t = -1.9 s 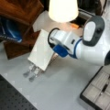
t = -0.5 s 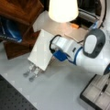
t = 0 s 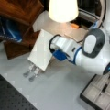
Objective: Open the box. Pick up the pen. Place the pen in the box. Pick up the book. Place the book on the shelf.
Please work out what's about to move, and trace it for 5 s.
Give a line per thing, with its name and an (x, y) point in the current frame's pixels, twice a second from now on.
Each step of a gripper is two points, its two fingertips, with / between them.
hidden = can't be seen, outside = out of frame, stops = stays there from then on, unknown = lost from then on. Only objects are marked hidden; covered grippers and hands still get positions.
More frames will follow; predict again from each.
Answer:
white spiral-bound book: (43, 49) (43, 49) (43, 49) (43, 48) (43, 47) (44, 46) (46, 44) (46, 40) (45, 34) (45, 26) (46, 16)
gripper: (51, 42)/(59, 50) (51, 43)/(59, 50) (53, 45)/(56, 48) (53, 45)/(54, 46) (53, 45)/(54, 45) (54, 42)/(55, 42) (56, 40)/(56, 40) (56, 36)/(57, 36) (55, 32)/(55, 32) (56, 22)/(57, 22) (57, 12)/(58, 13)

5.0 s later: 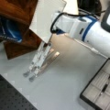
white spiral-bound book: (46, 16) (46, 7) (44, 4) (41, 2) (38, 1) (36, 1) (34, 2) (34, 3) stops
gripper: (57, 12)/(58, 13) (57, 3)/(58, 4) outside outside outside outside outside outside outside outside/(68, 5) (59, 7)/(73, 14)

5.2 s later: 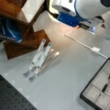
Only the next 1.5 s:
gripper: (61, 13)/(76, 21) (63, 24)/(79, 31) (64, 31)/(80, 38) (64, 35)/(79, 42)

